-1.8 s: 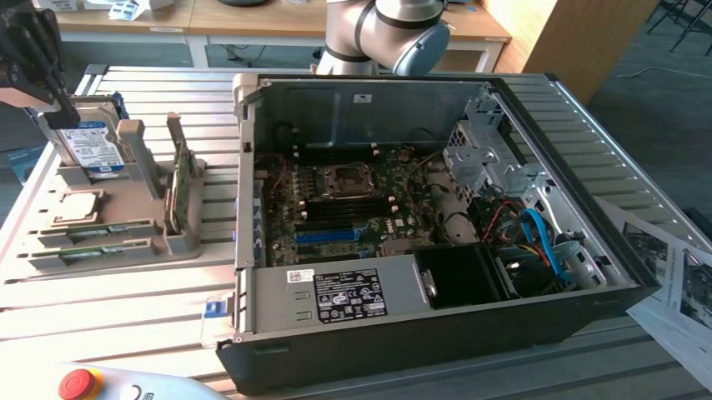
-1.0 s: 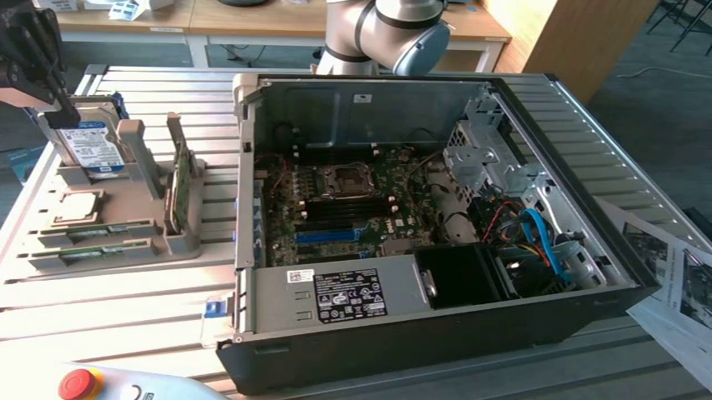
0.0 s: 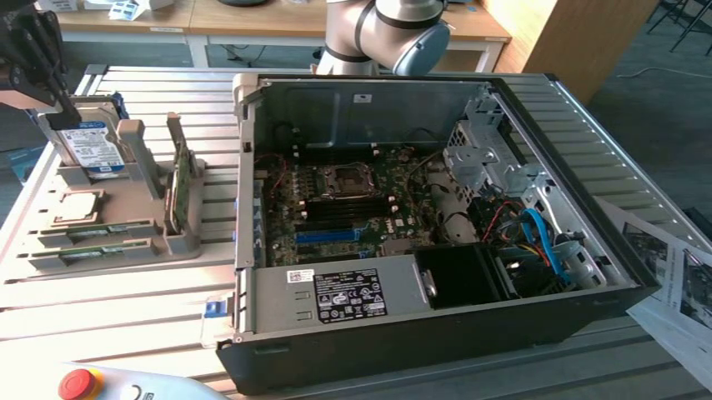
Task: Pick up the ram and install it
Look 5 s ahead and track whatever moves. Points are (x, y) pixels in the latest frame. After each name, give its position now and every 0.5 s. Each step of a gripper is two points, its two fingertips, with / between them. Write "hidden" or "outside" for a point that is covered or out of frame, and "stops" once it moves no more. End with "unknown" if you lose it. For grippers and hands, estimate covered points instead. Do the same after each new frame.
gripper: (71, 129)/(71, 130) (71, 130)/(71, 130) (73, 132)/(73, 132) (75, 136)/(75, 136) (77, 140)/(77, 140) (80, 145)/(80, 145) (83, 149)/(83, 150) (85, 153)/(85, 153) (87, 157)/(87, 157) stops

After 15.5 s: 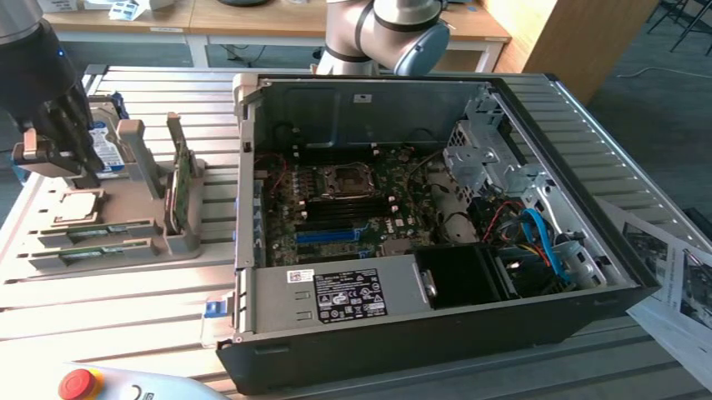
gripper: (95, 174)/(91, 188) (94, 176)/(90, 190) (93, 178)/(89, 192) (93, 179)/(89, 193) (95, 181)/(91, 195) (96, 184)/(92, 198) (97, 186)/(93, 200) (98, 187)/(94, 201) (98, 188)/(95, 203) stops

